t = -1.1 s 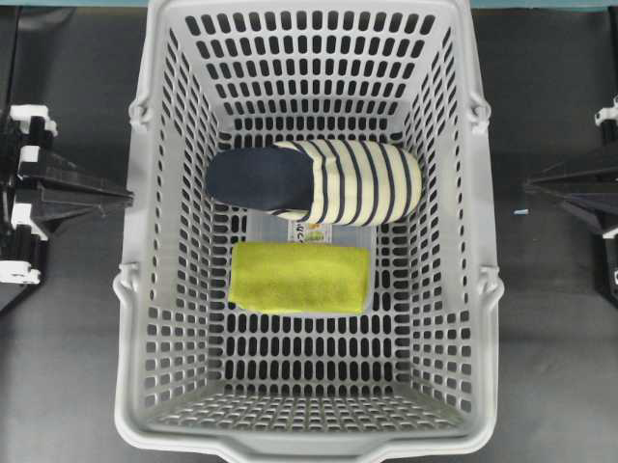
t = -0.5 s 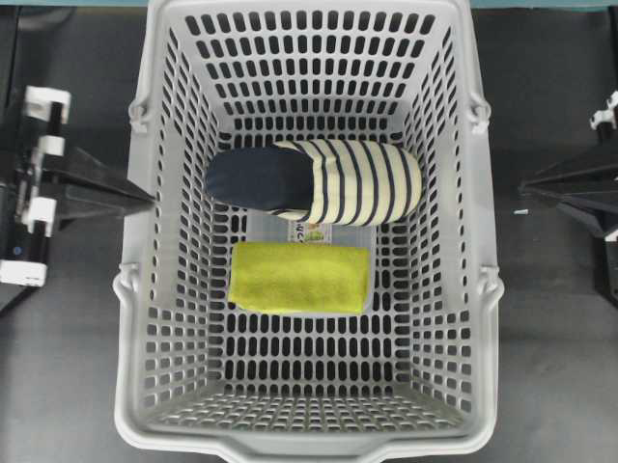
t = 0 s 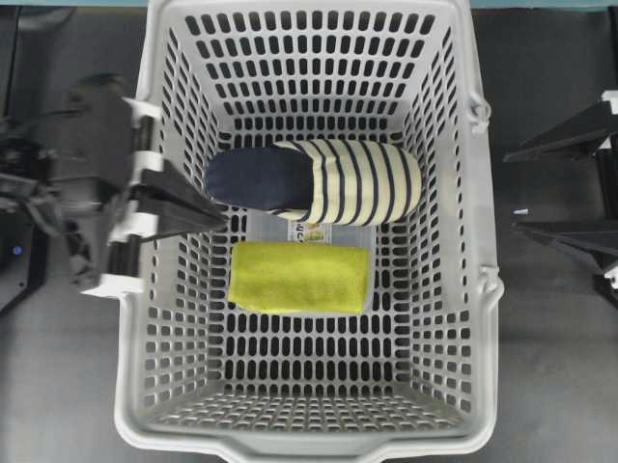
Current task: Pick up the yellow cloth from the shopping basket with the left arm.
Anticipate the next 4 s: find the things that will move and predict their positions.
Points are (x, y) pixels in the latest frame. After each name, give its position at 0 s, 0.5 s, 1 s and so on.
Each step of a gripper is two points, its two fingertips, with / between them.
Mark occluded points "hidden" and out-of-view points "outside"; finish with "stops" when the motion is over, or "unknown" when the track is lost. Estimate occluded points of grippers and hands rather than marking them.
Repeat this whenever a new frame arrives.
yellow cloth: (299, 278) (299, 278) (299, 278) (299, 279) (298, 271) (307, 221) (314, 197) stops
robot's left gripper: (246, 215)/(245, 223) (300, 207)/(296, 261) (325, 232)/(319, 302) (320, 247)/(314, 307) (320, 265)/(318, 283) (327, 203)/(327, 226) (334, 188)/(334, 211) stops
robot's right gripper: (533, 229)/(526, 140) (533, 232)/(525, 147) (530, 235)/(522, 152) (530, 236)/(522, 152) (530, 236)/(522, 153) (533, 234)/(525, 151) stops

